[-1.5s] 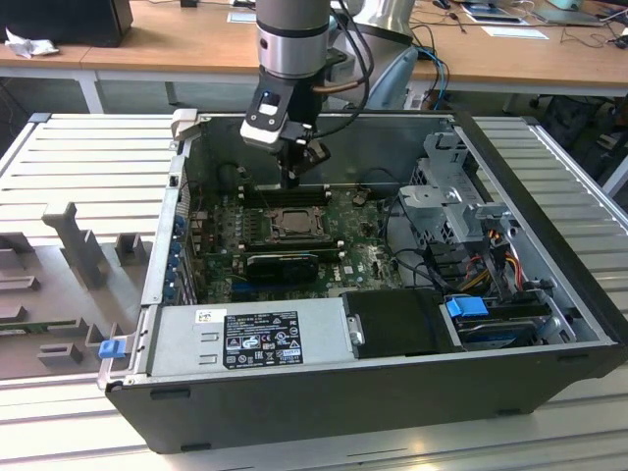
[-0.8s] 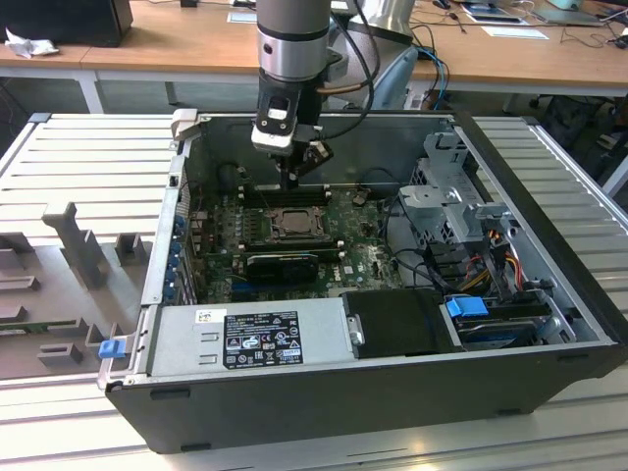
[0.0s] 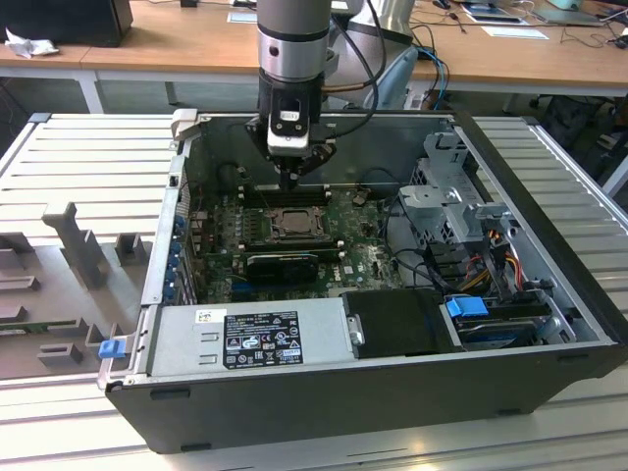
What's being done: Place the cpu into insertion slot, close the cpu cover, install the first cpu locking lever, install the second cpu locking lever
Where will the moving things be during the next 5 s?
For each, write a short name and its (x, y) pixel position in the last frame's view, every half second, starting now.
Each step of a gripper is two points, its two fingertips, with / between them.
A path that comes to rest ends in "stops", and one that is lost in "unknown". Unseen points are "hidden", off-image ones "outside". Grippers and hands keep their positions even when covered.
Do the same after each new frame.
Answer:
gripper: (288, 190)/(288, 189) (288, 190)/(287, 190) (287, 190)/(287, 190) (286, 190)/(286, 190) (286, 191)/(285, 191) (286, 192)/(285, 192) (281, 192)/(281, 192) (279, 190)/(279, 190) (271, 190)/(271, 190) (263, 190)/(263, 190) (261, 190)/(260, 190)

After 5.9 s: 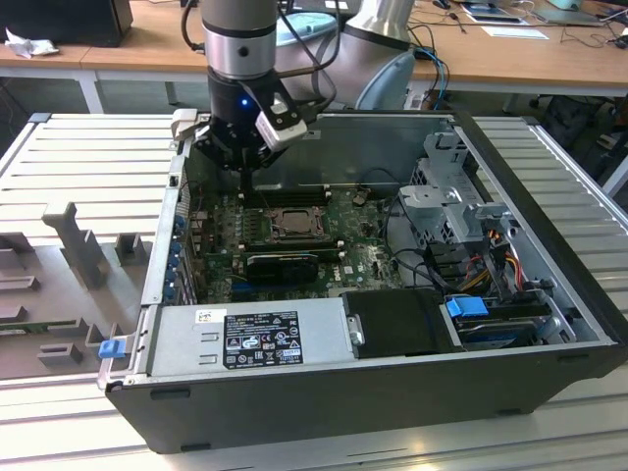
metal cpu locking lever: (265, 200) (265, 200) (265, 200) (265, 200) (265, 200) (265, 200) (265, 200) (265, 200) (269, 200) (276, 200) (283, 200)
gripper: (246, 190)/(246, 190) (245, 191)/(245, 191) (243, 191)/(243, 191) (244, 190)/(243, 190) (244, 190)/(243, 190) (244, 186)/(244, 186) (246, 184)/(246, 184) (250, 184)/(249, 184) (252, 184)/(252, 184) (260, 185)/(260, 185) (275, 186)/(275, 186)

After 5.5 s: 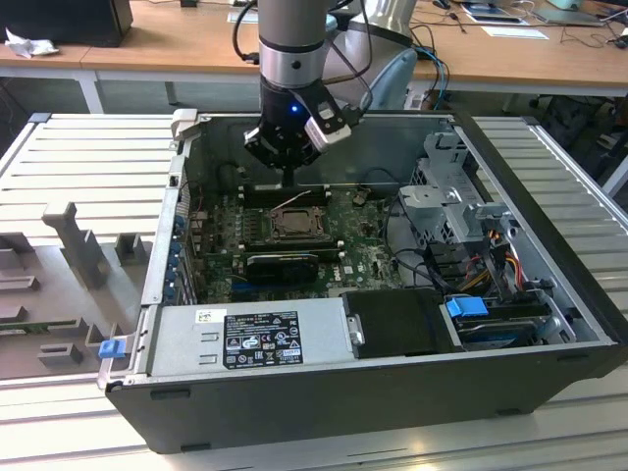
gripper: (288, 185)/(288, 185) (290, 189)/(290, 189) (291, 194)/(291, 194) (292, 194)/(292, 194) (296, 193)/(295, 193) (296, 194)/(296, 194) (299, 196)/(298, 196) (301, 198)/(300, 198) (303, 200)/(302, 200) stops

